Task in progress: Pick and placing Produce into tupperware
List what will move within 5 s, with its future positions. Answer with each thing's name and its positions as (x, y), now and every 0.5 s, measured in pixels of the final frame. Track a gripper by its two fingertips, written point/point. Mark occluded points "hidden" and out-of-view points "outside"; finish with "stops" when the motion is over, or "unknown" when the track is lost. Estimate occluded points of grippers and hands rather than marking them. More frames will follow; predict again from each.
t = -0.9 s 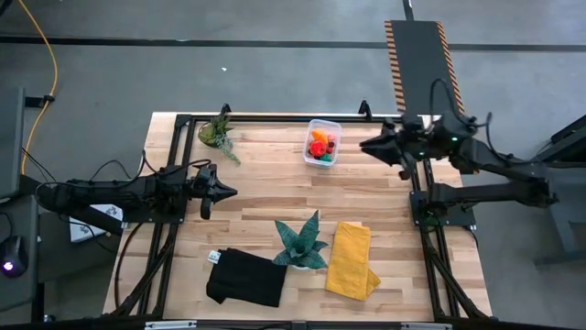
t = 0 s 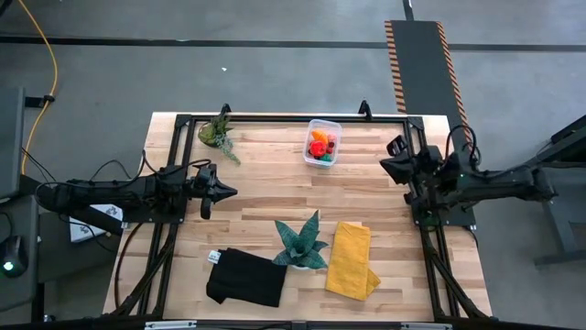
robot's right gripper: (381, 161)/(381, 161) (393, 169)/(393, 169) (382, 180)/(382, 180) (371, 185)/(371, 185) (367, 186)/(367, 186) stops

